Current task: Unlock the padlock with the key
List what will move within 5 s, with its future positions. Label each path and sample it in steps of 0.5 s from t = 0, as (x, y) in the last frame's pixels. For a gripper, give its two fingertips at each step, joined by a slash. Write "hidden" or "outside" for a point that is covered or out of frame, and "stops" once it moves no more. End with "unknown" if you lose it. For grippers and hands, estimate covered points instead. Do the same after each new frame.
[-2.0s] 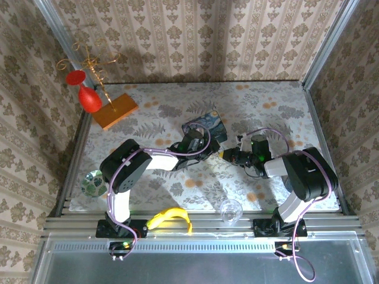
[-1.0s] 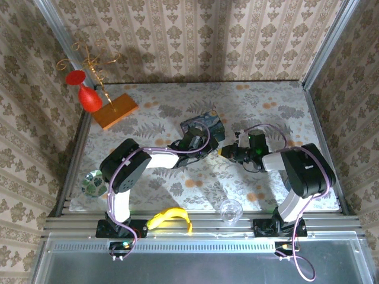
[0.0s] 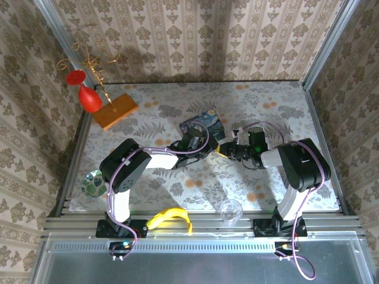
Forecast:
blue painted tin box: (203, 128) (206, 130) (210, 131) (212, 132) (213, 133) (213, 133) (212, 133) (210, 132) (206, 130) (206, 129) (209, 129)
small black padlock: (214, 144) (216, 146) (219, 148) (219, 150) (220, 150) (220, 151) (219, 150) (218, 149) (216, 147) stops
small silver key: (217, 149) (219, 150) (223, 153) (224, 154) (224, 155) (223, 156) (223, 155) (222, 154) (220, 152) stops
robot's left gripper: (215, 147)/(218, 144) (217, 147)/(220, 144) (221, 150)/(224, 147) (221, 154)/(225, 151) (221, 154)/(225, 151) (221, 154)/(225, 151) (221, 153)/(225, 150) (219, 152)/(223, 149) (216, 149)/(220, 147) (216, 148)/(219, 145) (219, 149)/(222, 146)
robot's right gripper: (217, 149)/(218, 150) (219, 150)/(222, 152) (225, 150)/(228, 151) (227, 151)/(229, 152) (228, 155)/(231, 156) (224, 159)/(227, 160) (224, 160)/(224, 160) (222, 158)/(222, 158) (219, 155)/(219, 155) (219, 153)/(219, 153) (222, 151)/(225, 155)

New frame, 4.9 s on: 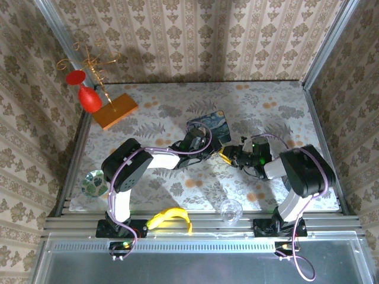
robot's right gripper: (220, 152)/(222, 155) (228, 150)/(231, 153) (224, 154)/(227, 156) (222, 152)/(224, 153) (221, 153)/(221, 153) (219, 152)/(219, 152) (218, 151)/(218, 151) stops

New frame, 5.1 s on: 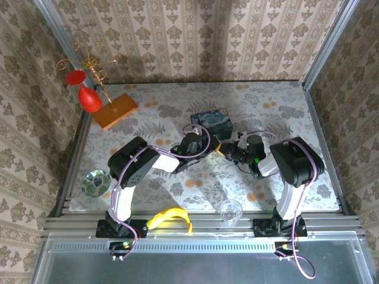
robot's right gripper: (217, 148)/(217, 148) (217, 147)/(217, 147) (218, 147)/(218, 147) (218, 147)/(218, 147) (218, 147)/(218, 147) (219, 146)/(219, 146) (225, 142)/(228, 144) (221, 152)/(225, 152) (216, 151)/(221, 150) stops

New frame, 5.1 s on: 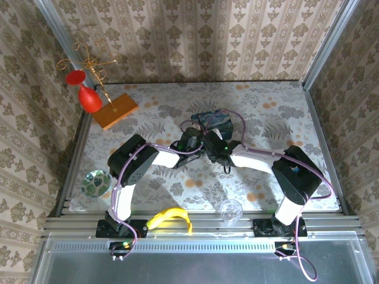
blue painted tin box: (213, 126) (213, 126) (213, 126) (214, 124) (219, 121) (221, 124) (216, 128) (211, 132) (208, 133) (206, 131) (202, 128)
robot's left gripper: (216, 140)/(216, 139) (216, 140)/(216, 139) (216, 139)/(216, 139) (217, 140)/(217, 140) (217, 145)/(217, 145) (212, 147)/(217, 139) (193, 131)/(211, 125) (192, 137)/(202, 138) (190, 135)/(198, 135) (186, 132)/(193, 132) (180, 128)/(188, 129)
robot's right gripper: (216, 151)/(220, 149) (217, 149)/(219, 148) (219, 149)/(219, 149) (221, 147)/(221, 147) (223, 145)/(223, 145) (224, 150)/(224, 150) (224, 153)/(224, 153) (223, 151)/(223, 151) (222, 149)/(224, 151) (227, 148)/(231, 151) (216, 139)/(222, 141)

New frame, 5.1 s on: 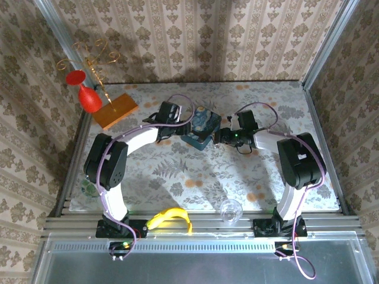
blue painted tin box: (201, 128) (200, 127) (199, 127) (200, 128) (201, 128) (202, 126) (199, 123) (197, 121) stops
small black padlock: (215, 139) (212, 139) (210, 140) (210, 141) (211, 143) (214, 143) (210, 140) (207, 138) stops
small silver key: (217, 146) (215, 146) (214, 146) (213, 147) (214, 149) (216, 148) (212, 145) (210, 143) stops
robot's left gripper: (178, 127)/(188, 128) (171, 126)/(185, 125) (173, 126)/(189, 123) (183, 135)/(196, 132) (203, 145)/(213, 143) (206, 147)/(216, 144) (191, 143)/(201, 139) (182, 134)/(194, 130) (197, 144)/(210, 141) (201, 138)/(211, 136) (205, 136)/(211, 134)
robot's right gripper: (215, 138)/(222, 140) (212, 142)/(219, 142) (208, 142)/(217, 140) (209, 144)/(213, 143) (209, 147)/(217, 145) (221, 146)/(230, 146) (227, 144)/(236, 145) stops

